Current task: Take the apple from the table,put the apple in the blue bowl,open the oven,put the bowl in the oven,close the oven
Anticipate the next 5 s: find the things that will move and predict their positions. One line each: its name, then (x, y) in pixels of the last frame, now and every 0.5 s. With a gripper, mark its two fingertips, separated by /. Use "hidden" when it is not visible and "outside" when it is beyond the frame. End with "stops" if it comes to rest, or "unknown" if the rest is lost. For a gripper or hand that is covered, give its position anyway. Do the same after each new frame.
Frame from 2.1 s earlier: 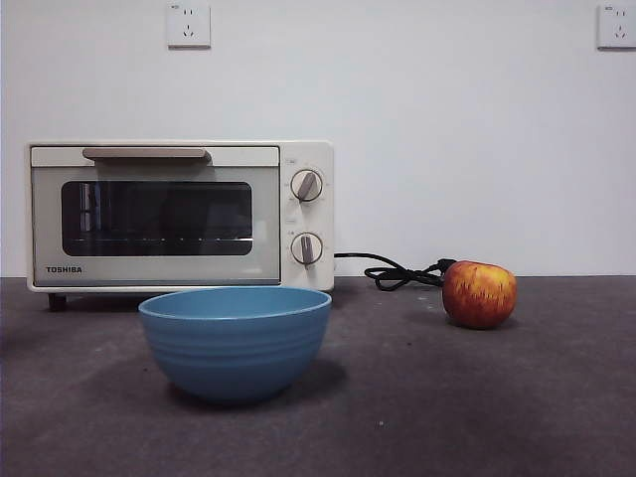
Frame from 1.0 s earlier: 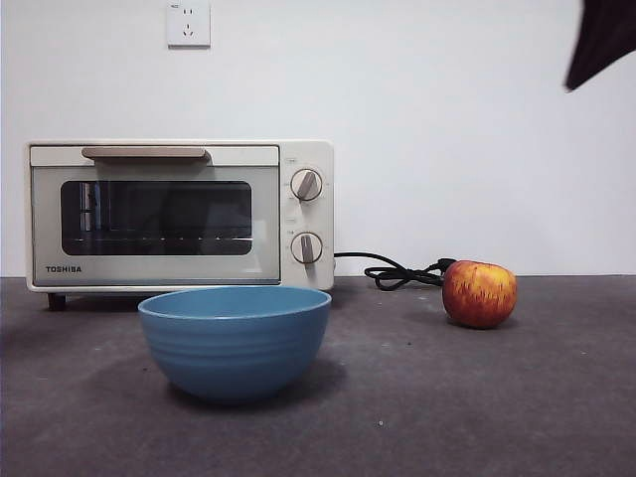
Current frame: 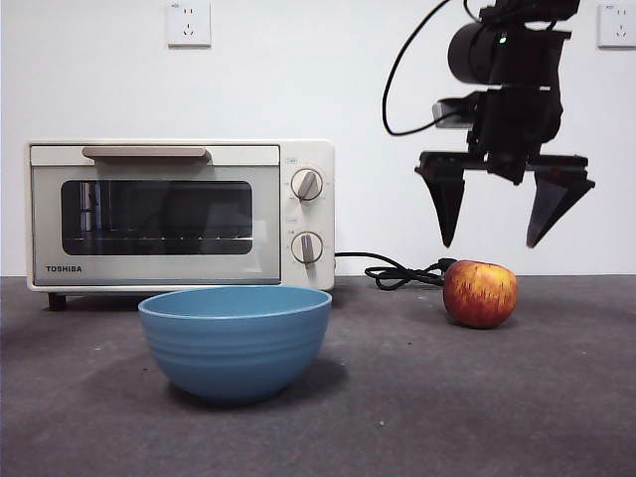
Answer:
red-yellow apple: (480, 295) (480, 295) (480, 295) (471, 255) (326, 189) (216, 229) (231, 252) (236, 294) (240, 318) (240, 329) (240, 329)
right gripper: (447, 246)/(530, 247) (435, 271)/(517, 274) (435, 305)/(516, 307) (430, 276)/(503, 276) (275, 215)/(360, 219) (149, 265)/(261, 258) (170, 288)/(276, 280) (177, 334)/(279, 324) (174, 341)/(285, 333) (194, 248)/(298, 258) (351, 136)/(396, 147)
left gripper: outside outside outside outside outside outside outside outside outside (0, 110)/(2, 107) (54, 107)/(58, 103)

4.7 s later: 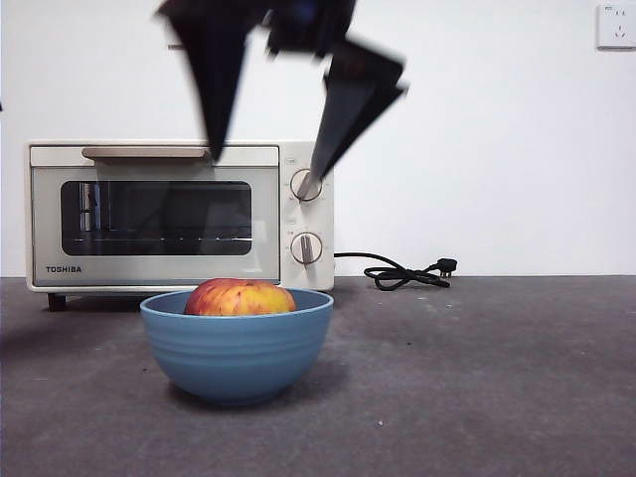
oven door with window and handle: (155, 216) (155, 216) (155, 216) (154, 216) (150, 216) (145, 218) (140, 221) (134, 238) (123, 296) stops
right gripper: (216, 163)/(308, 188) (468, 113)/(473, 114) (602, 123)/(611, 126) outside outside outside outside outside outside (561, 92)/(571, 101) (358, 191)/(405, 217)
left gripper: (0, 110)/(2, 107) (100, 105)/(106, 100) (145, 141)/(150, 138) (146, 149)/(151, 146) (144, 154)/(150, 151) (131, 166)/(137, 163) (126, 180)/(132, 176) (107, 217)/(114, 213) (93, 269)/(100, 264) (85, 218)/(93, 213) outside

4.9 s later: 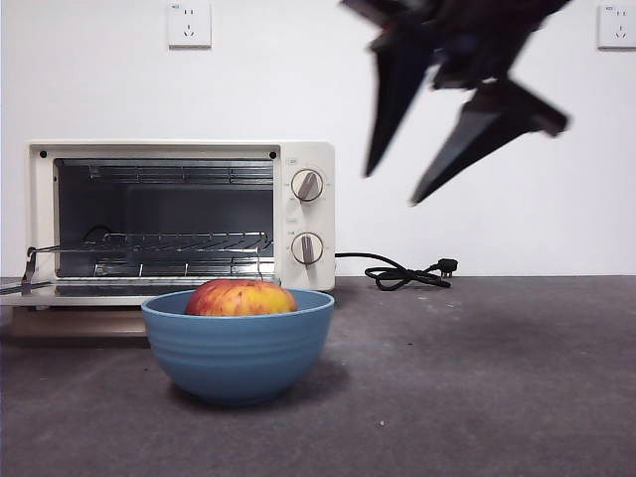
red-yellow apple: (240, 329) (241, 329) (244, 319) (231, 276) (187, 180) (205, 191) (220, 201) (222, 203) (220, 210) stops
blue bowl: (237, 344) (238, 344) (239, 335) (224, 294) (176, 189) (195, 198) (212, 208) (214, 210) (212, 218) stops
right gripper: (367, 177)/(412, 205) (299, 289)/(351, 304) (316, 310)/(327, 312) (306, 259)/(314, 261) (238, 180)/(243, 182) (250, 193)/(255, 194) (261, 205)/(265, 206) (261, 206)/(265, 207) (258, 204)/(265, 205) (250, 197)/(270, 202) (264, 162)/(293, 169)

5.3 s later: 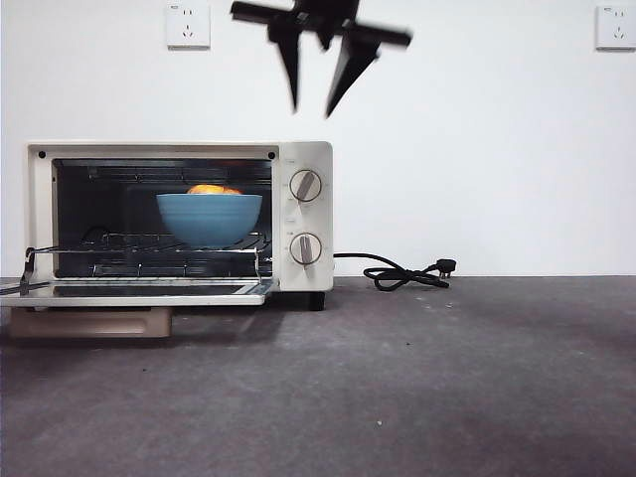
blue bowl: (211, 219) (211, 219) (211, 219) (211, 219) (211, 219) (211, 218) (216, 207) (218, 203) stops
oven door with window and handle: (123, 298) (123, 298) (123, 298) (123, 298) (123, 298) (123, 297) (131, 256) (141, 224) (153, 216) stops
right gripper: (295, 111)/(327, 117) (340, 72)/(346, 73) outside outside outside outside outside outside outside outside outside
left gripper: outside outside outside outside outside outside outside (7, 188)/(9, 183) (39, 165)/(42, 161) (57, 142)/(61, 137) (47, 80)/(52, 75)

